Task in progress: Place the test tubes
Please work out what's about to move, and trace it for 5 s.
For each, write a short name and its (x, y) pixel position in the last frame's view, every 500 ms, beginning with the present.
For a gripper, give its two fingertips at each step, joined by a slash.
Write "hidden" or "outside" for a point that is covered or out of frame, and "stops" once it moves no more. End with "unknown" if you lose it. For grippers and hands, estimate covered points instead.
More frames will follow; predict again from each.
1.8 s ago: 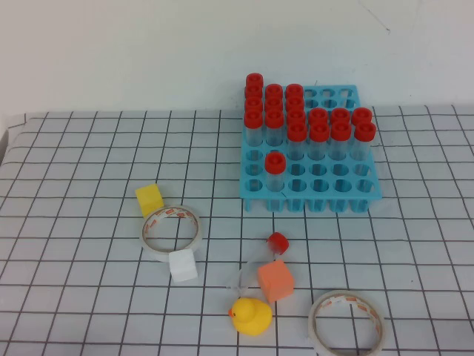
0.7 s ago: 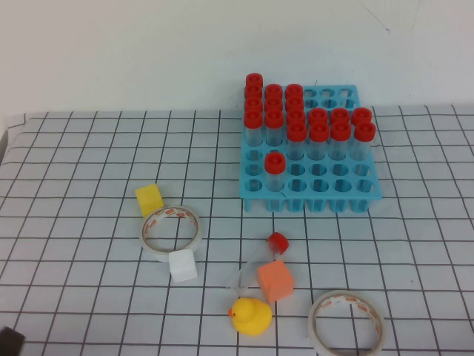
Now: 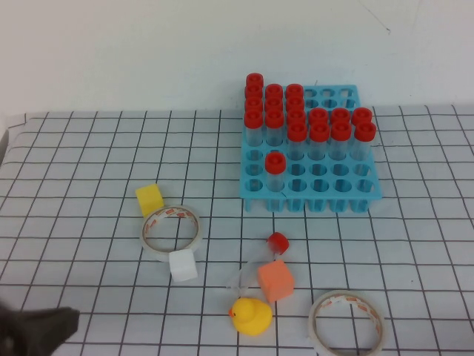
clear test tube with red cap: (258, 264) (258, 264) (258, 264) (258, 266) (258, 266) (269, 240) (279, 214) (290, 188) (309, 205) (329, 222) (348, 238)
left gripper: (71, 310)/(78, 316) (136, 243)/(121, 283) (222, 270)/(243, 288) (237, 296)/(266, 307) (240, 300)/(264, 305) (255, 272)/(278, 281) (269, 244)/(291, 256) (284, 217)/(304, 232) (303, 233)/(324, 250) (323, 249)/(343, 269) (343, 266)/(363, 287)

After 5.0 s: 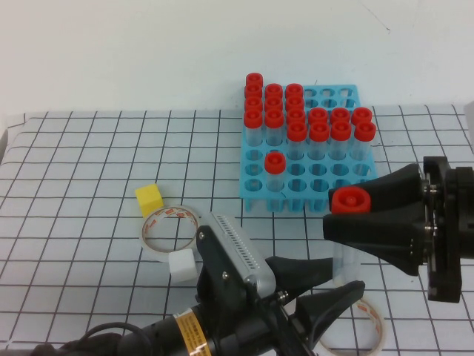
clear test tube with red cap: (348, 238) (401, 197) (445, 240) (445, 240) (462, 206) (442, 165) (365, 125) (309, 133) (295, 140) stops
left gripper: (343, 266)/(363, 287) (265, 258)/(293, 295) (130, 309)/(139, 318) (73, 307)/(82, 316) stops
right gripper: (330, 195)/(324, 225) (387, 152)/(376, 185) (426, 191)/(413, 231) (425, 191)/(413, 231) (451, 160)/(433, 184) (437, 128)/(417, 139) (363, 100)/(344, 106) (306, 110)/(289, 117) (292, 118)/(277, 124) stops

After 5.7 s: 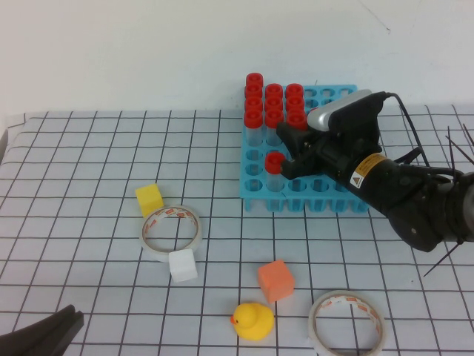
clear test tube with red cap: (296, 142) (297, 152) (298, 162) stops
left gripper: (73, 307)/(82, 316) (73, 307)/(82, 316) (73, 307)/(82, 316) (73, 307)/(82, 316) (72, 307)/(82, 316) (72, 307)/(81, 316) (71, 307)/(81, 316) (71, 307)/(82, 317) (72, 308)/(82, 317) (33, 320)/(43, 327) outside
right gripper: (294, 122)/(278, 128) (330, 93)/(317, 104) (367, 65)/(355, 80) outside outside outside outside outside outside outside outside

